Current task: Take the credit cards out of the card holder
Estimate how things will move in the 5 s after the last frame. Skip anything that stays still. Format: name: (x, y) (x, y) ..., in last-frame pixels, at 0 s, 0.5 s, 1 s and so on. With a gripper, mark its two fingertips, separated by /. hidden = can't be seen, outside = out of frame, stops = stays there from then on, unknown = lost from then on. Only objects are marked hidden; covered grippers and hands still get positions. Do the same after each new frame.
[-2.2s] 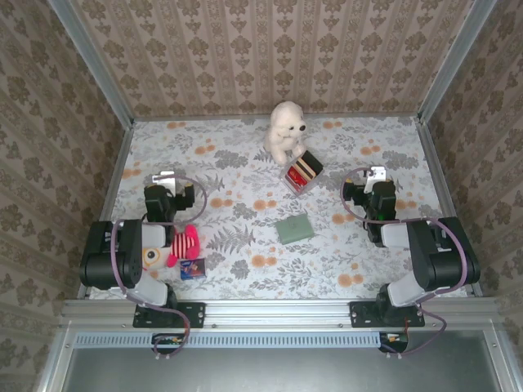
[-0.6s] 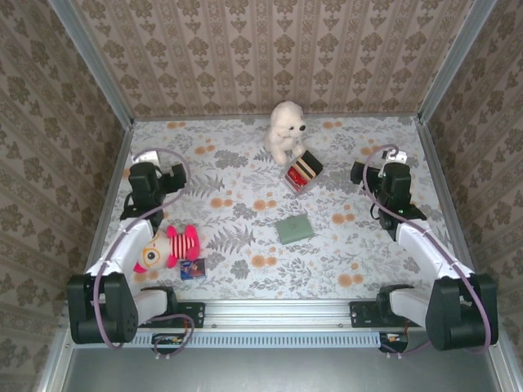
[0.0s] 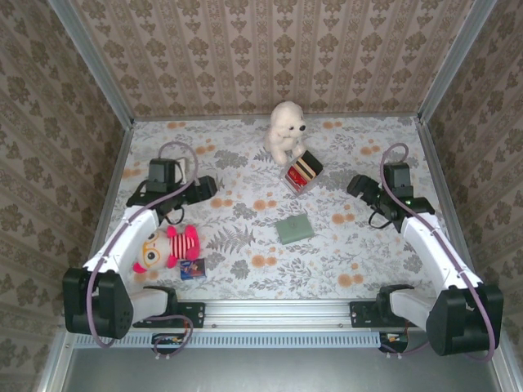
green card holder: (294, 229) (294, 229) (292, 229) (285, 228) (282, 227) (282, 228) stops
robot's left gripper: (187, 193)/(211, 186) (247, 218)/(265, 214) (271, 231)/(282, 227) (260, 239)/(271, 233) (258, 239)/(268, 231) (261, 240)/(271, 232) (262, 238)/(271, 230) (261, 237)/(269, 230) (263, 234)/(271, 229) (269, 231)/(272, 228) (269, 230)/(270, 229)
robot's right gripper: (354, 186)/(378, 201) (316, 212)/(333, 224) (303, 223)/(316, 230) (285, 233)/(297, 237) (281, 213)/(297, 215) (282, 223)/(297, 226) (281, 230)/(293, 233) (280, 234)/(291, 236) (280, 235)/(290, 236) (281, 233)/(290, 235) (282, 220)/(294, 222)

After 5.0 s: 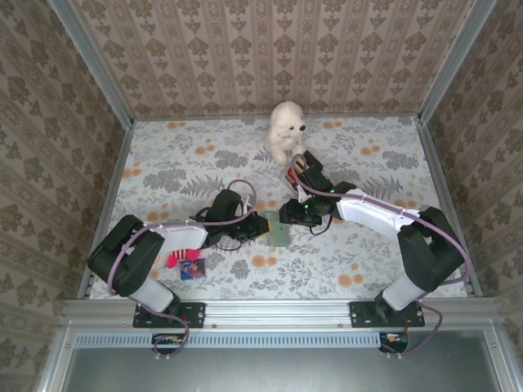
robot's left gripper: (269, 230)/(270, 229) (270, 229)/(271, 229) (269, 230)/(270, 230) (267, 231)/(268, 231) (266, 231)/(267, 230) (266, 231)/(267, 231) (266, 231)/(266, 230) (265, 230)/(266, 230) (265, 231)/(265, 231) (265, 231)/(265, 231) (249, 229)/(265, 224)
robot's right gripper: (282, 220)/(294, 222) (278, 228)/(288, 229) (277, 228)/(286, 229) (284, 226)/(292, 227) (282, 222)/(290, 223) (275, 230)/(281, 230) (281, 228)/(281, 228) (293, 226)/(293, 226) (288, 225)/(297, 226) (286, 230)/(291, 230) (290, 225)/(291, 225)

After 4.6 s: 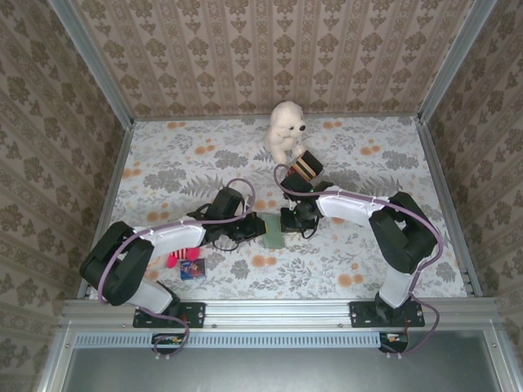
green card holder: (273, 231) (275, 229) (266, 232) stops
robot's left gripper: (264, 231)/(266, 231) (244, 227)/(262, 220) (221, 222)/(245, 212) (220, 225)/(244, 215) (239, 226)/(252, 220) (248, 233)/(258, 229) (248, 235)/(258, 230) (249, 236)/(259, 232) (253, 234)/(263, 230) (260, 234)/(270, 231) (255, 227)/(266, 223)
robot's right gripper: (286, 229)/(289, 230) (291, 222)/(292, 222) (276, 221)/(278, 221) (282, 219)/(283, 219) (297, 224)/(298, 224) (300, 230)/(301, 230) (300, 231)/(301, 231) (300, 231)/(301, 231) (300, 232)/(301, 232) (297, 233)/(297, 233) (294, 221)/(304, 220)

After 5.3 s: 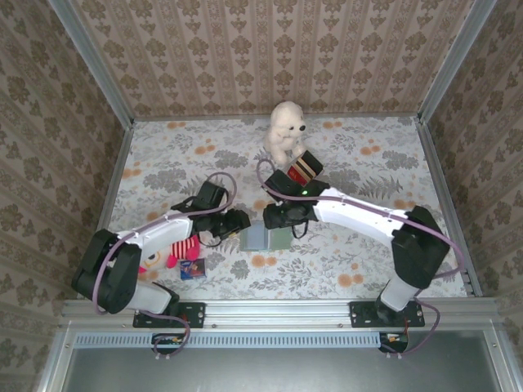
robot's left gripper: (238, 230)/(248, 225) (237, 231)/(243, 227) (245, 231)/(249, 229) (248, 236)/(253, 233) (244, 238)/(250, 235) (246, 238)/(250, 236) (251, 235)/(255, 233) (258, 232)/(263, 230) (266, 232)/(270, 230) (268, 232)/(274, 230) (266, 234)/(270, 232)
robot's right gripper: (271, 221)/(285, 219) (261, 234)/(276, 229) (266, 235)/(279, 231) (267, 235)/(279, 231) (268, 235)/(279, 231) (268, 234)/(279, 231) (269, 234)/(279, 231) (269, 224)/(280, 222) (278, 217)/(290, 219) (277, 215)/(288, 218) (280, 221)/(288, 223)

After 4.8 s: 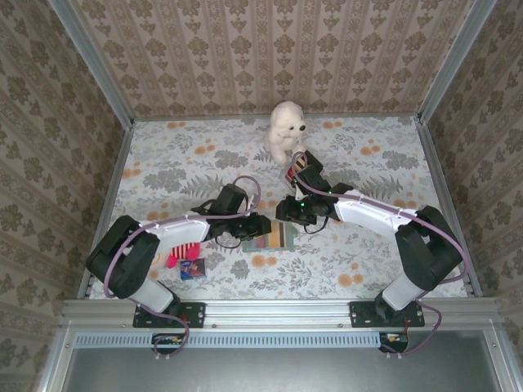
gold credit card with black stripe: (277, 234) (277, 234) (276, 234) (276, 234) (275, 234) (272, 234) (270, 235) (270, 235) (270, 235) (269, 235) (256, 231)
robot's left gripper: (266, 232)/(272, 230) (265, 236)/(268, 235) (265, 234)/(268, 233) (266, 234)/(268, 233) (266, 234)/(267, 233) (263, 233)/(264, 233) (260, 234)/(261, 234) (259, 235)/(262, 234) (260, 235)/(263, 233) (261, 235)/(262, 234) (249, 229)/(250, 229)
robot's right gripper: (278, 216)/(288, 219) (284, 228)/(290, 229) (283, 230)/(287, 231) (282, 230)/(286, 231) (282, 230)/(286, 231) (282, 229)/(286, 230) (276, 226)/(280, 226) (276, 232)/(280, 233) stops

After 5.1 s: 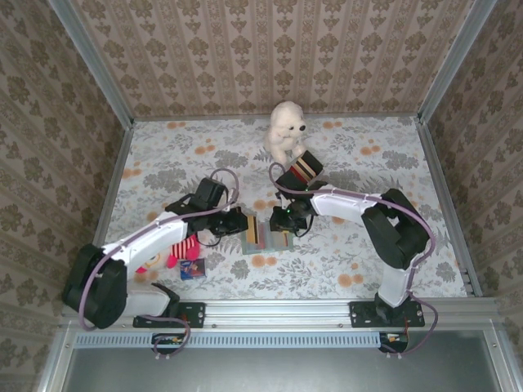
gold credit card with black stripe: (253, 229) (256, 209) (258, 191) (259, 186) (267, 181) (298, 172) (303, 163) (309, 162) (308, 163) stops
robot's left gripper: (246, 227)/(248, 227) (250, 208)/(251, 208) (248, 189)/(249, 188) (247, 183)/(247, 183) (235, 197)/(244, 186) (223, 212)/(245, 199) (222, 204)/(246, 194) stops
robot's right gripper: (274, 230)/(280, 230) (260, 197)/(277, 204) (261, 183)/(267, 190) (262, 183)/(263, 185) (272, 184)/(272, 184) (303, 171)/(303, 171) (303, 161)/(303, 161) (311, 156)/(311, 156) (309, 161)/(309, 161) stops

